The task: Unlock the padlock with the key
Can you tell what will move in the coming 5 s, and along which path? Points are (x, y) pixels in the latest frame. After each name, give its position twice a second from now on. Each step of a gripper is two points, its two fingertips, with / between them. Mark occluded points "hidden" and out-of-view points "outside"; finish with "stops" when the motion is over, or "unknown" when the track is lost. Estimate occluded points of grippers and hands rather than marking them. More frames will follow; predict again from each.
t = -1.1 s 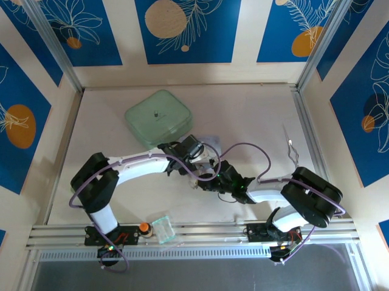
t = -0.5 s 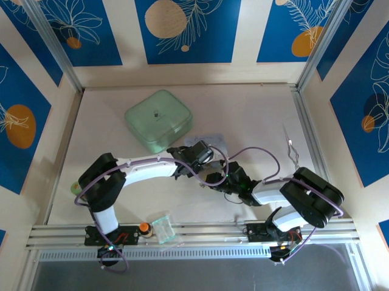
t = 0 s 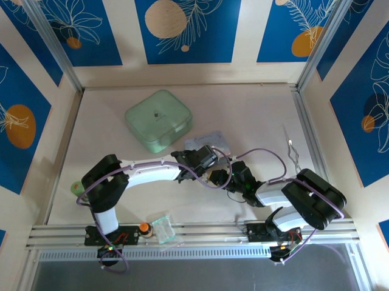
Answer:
lavender tin box: (208, 149) (208, 148) (208, 147) (208, 147) (208, 147) (203, 144) (199, 142) stops
brass padlock with key: (209, 173) (215, 170) (217, 168) (219, 167) (220, 167) (220, 166) (220, 169) (220, 173) (220, 176) stops
robot's left gripper: (193, 158)/(198, 167) (194, 158)/(198, 166) (194, 158)/(199, 166) (196, 159)/(200, 166) (195, 158)/(200, 166) (190, 152)/(198, 162) (184, 147)/(195, 159) (182, 144)/(196, 157) (176, 144)/(193, 157) (173, 146)/(190, 158) (143, 139)/(166, 146)
robot's right gripper: (211, 174)/(212, 175) (216, 168)/(217, 168) (217, 167)/(218, 168) (215, 165)/(216, 166) (219, 162)/(219, 163) (218, 166)/(218, 167) (217, 172)/(219, 173) (215, 174)/(221, 176) (214, 176)/(223, 177) (225, 186)/(235, 186) (221, 159)/(242, 162)

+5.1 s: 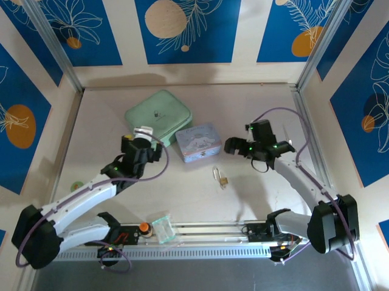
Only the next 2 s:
robot's left gripper: (133, 138)/(157, 142) (103, 143)/(126, 143) (106, 142)/(127, 141) (113, 141)/(133, 140) (112, 139)/(133, 138)
robot's right gripper: (228, 148)/(248, 151) (252, 138)/(272, 140) (256, 134)/(276, 137) (247, 135)/(266, 136) (247, 135)/(266, 135)

